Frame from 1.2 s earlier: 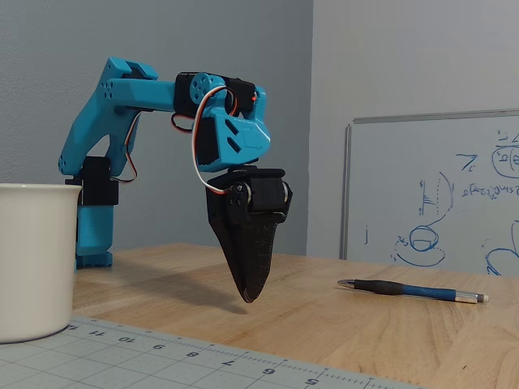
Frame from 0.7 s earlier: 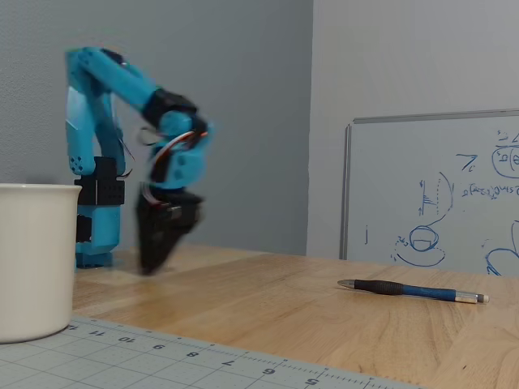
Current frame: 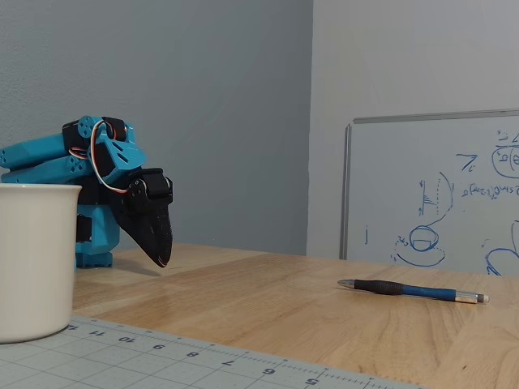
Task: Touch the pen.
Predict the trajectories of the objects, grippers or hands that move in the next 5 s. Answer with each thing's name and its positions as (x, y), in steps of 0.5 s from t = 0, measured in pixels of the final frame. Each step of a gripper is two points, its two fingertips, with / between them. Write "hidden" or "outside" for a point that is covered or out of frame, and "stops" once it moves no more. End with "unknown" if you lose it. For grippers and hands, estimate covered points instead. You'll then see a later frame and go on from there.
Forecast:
gripper: (165, 267)/(166, 267) (188, 241)/(189, 241) (248, 221)/(248, 220) (313, 233)/(313, 233) (355, 252)/(355, 252) (364, 270)/(364, 270) (363, 273)/(363, 273) (358, 285)/(358, 285) stops

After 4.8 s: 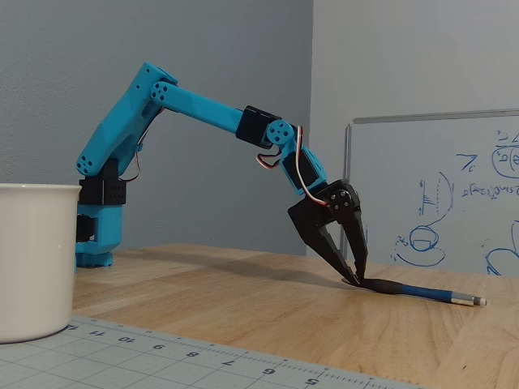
gripper: (360, 283)/(360, 282) (360, 282)/(360, 282) (360, 281)/(360, 281) (374, 265)/(374, 265) (376, 261)/(377, 261) (376, 260)/(377, 260) (376, 260)/(377, 260) (372, 266)/(372, 266) (368, 276)/(368, 276) stops

